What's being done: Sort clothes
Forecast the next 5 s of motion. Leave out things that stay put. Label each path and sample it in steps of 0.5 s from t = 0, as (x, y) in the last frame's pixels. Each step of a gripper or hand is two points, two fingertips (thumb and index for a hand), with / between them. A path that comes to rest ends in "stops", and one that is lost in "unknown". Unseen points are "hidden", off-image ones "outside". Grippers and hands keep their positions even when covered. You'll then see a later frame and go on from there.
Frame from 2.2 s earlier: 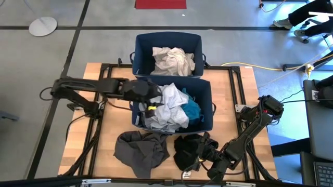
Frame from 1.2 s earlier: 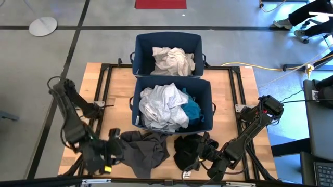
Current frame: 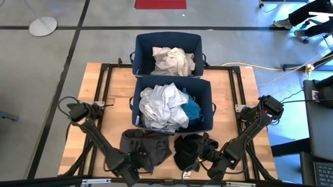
dark gray garment: (145, 150) (153, 148) (156, 148) (150, 149) (140, 148) (140, 148) (152, 139) (163, 125) (176, 104) (172, 97) (168, 103)
robot's left gripper: (145, 149)/(144, 157) (153, 146)/(153, 153) (155, 152)/(154, 156) (148, 156)/(148, 158) (139, 151)/(139, 152) (140, 148)/(140, 150) (143, 137)/(143, 139) (153, 120)/(154, 122) (164, 90)/(165, 91) (173, 91)/(173, 93) (172, 104)/(172, 105)

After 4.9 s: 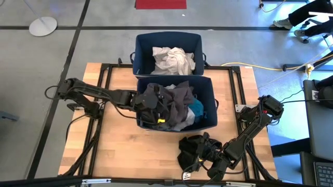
robot's left gripper: (173, 103)/(173, 104) (168, 107)/(168, 108) (170, 103)/(170, 110) (160, 103)/(160, 112) (138, 125)/(136, 134) (132, 137)/(131, 145) (134, 137)/(133, 144) (134, 135)/(134, 143) stops
robot's right gripper: (183, 150)/(187, 140) (183, 150)/(187, 140) (183, 149)/(187, 139) (183, 150)/(187, 139) (185, 160)/(187, 149) (200, 175)/(203, 166) (210, 156)/(214, 147) (211, 153)/(214, 144) (212, 152)/(212, 151) (211, 155)/(211, 155) (202, 147)/(202, 147)

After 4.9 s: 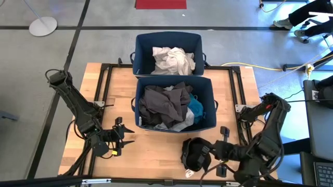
black garment with white tag: (197, 155) (184, 150) (160, 144) (158, 105) (172, 48) (187, 46) (185, 57) (183, 60) (180, 60) stops
hand on the right: outside outside outside outside outside (201, 179)/(210, 170) (195, 176)/(203, 169) (198, 177)/(207, 173) (207, 185)/(215, 181) outside outside
robot's left gripper: (135, 133)/(135, 141) (135, 133)/(135, 141) (134, 133)/(133, 141) (128, 111)/(129, 119) (128, 99)/(131, 107) (130, 94)/(133, 102) (131, 87)/(135, 94) (132, 88)/(135, 95) (133, 88)/(135, 95) (127, 94)/(128, 100) (129, 92)/(129, 94)
robot's right gripper: (203, 149)/(203, 149) (188, 141)/(188, 140) (166, 125)/(166, 125) (157, 65)/(157, 65) outside (179, 20)/(180, 20) (176, 44)/(176, 44) (179, 49)/(182, 45) (187, 52)/(191, 46) (198, 77)/(198, 73) (211, 82)/(211, 80)

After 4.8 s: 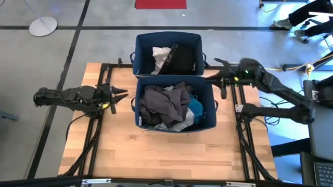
robot's left gripper: (128, 91)/(129, 94) (129, 92)/(130, 93) (130, 93)/(130, 94) (130, 93)/(130, 94) (129, 92)/(130, 93) (132, 99)/(132, 100) (131, 103)/(131, 104) stops
robot's right gripper: (205, 81)/(205, 79) (215, 87)/(215, 86) (212, 92)/(212, 91) (209, 94)/(209, 93) (207, 100)/(207, 99) (206, 105)/(206, 104) stops

